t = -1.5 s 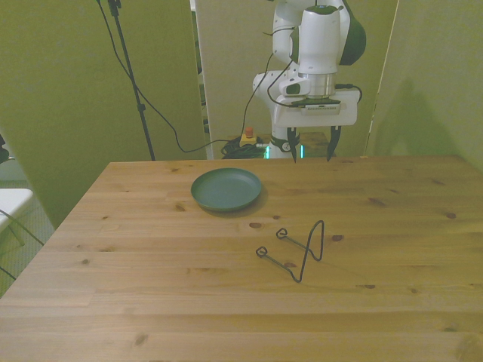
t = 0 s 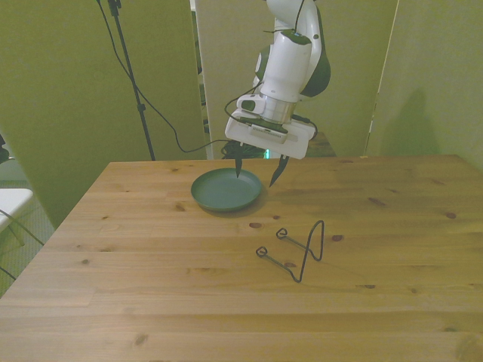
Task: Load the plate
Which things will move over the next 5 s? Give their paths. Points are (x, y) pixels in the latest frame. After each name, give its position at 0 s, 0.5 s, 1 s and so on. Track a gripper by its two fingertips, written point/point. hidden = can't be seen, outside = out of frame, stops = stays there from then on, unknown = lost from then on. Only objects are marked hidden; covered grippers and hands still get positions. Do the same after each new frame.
green plate: (226, 189) (226, 189) (226, 189) (226, 189) (227, 189) (230, 189) (240, 182) (251, 176) (264, 187) (276, 198) (296, 208)
robot gripper: (238, 178)/(269, 187) (242, 182)/(269, 190) (246, 186)/(269, 192) (251, 190)/(269, 195) (257, 193)/(263, 194) (261, 190)/(264, 190) (270, 171)/(273, 172) (282, 156)/(284, 158) (297, 164)/(299, 165) (311, 171)/(314, 172) (331, 177)/(335, 178)

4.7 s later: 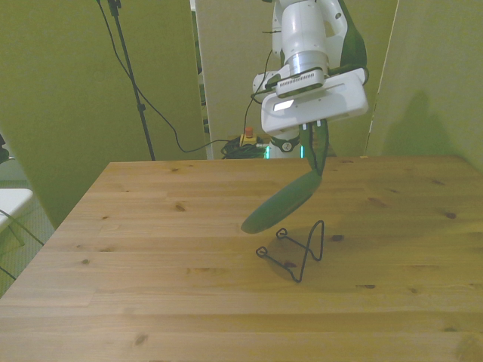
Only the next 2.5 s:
green plate: (281, 202) (306, 212) (295, 221) (292, 226) (287, 225) (287, 225)
robot gripper: (317, 174)/(320, 175) (341, 179)/(345, 180) (328, 188)/(333, 189) (323, 194)/(328, 195) (316, 195)/(328, 196) (301, 186)/(332, 180)

